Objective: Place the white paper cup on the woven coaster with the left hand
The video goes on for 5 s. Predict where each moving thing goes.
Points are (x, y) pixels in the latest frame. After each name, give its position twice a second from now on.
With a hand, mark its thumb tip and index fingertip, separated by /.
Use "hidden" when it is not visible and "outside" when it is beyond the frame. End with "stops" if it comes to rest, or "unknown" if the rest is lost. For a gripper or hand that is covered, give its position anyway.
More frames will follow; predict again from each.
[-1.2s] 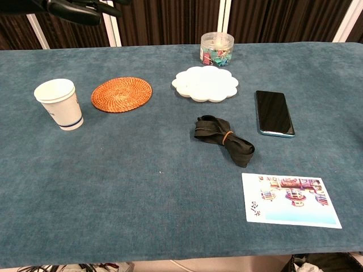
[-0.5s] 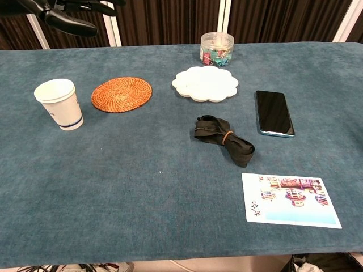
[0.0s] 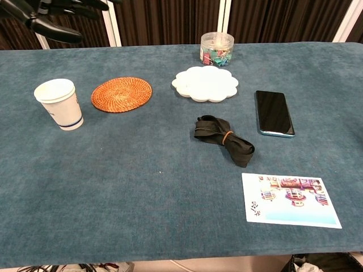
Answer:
white paper cup: (60, 104) (60, 104) (60, 104) (60, 104) (60, 104) (60, 104) (56, 92) (60, 71) (73, 50) (94, 69) (109, 73)
left robot hand: (81, 38)/(121, 1) outside outside (18, 108)/(23, 69) (41, 109)/(47, 71) (61, 111)/(69, 76) (61, 98)/(65, 67) (66, 76)/(66, 49) (78, 52)/(75, 32) (101, 71)/(96, 51) (116, 75)/(110, 53)

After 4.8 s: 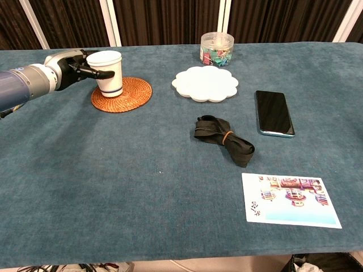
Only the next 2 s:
white paper cup: (107, 73) (112, 74) stops
left robot hand: (113, 74)/(108, 53) (120, 77)/(114, 54) (110, 90)/(107, 53) (81, 82)/(88, 39) outside

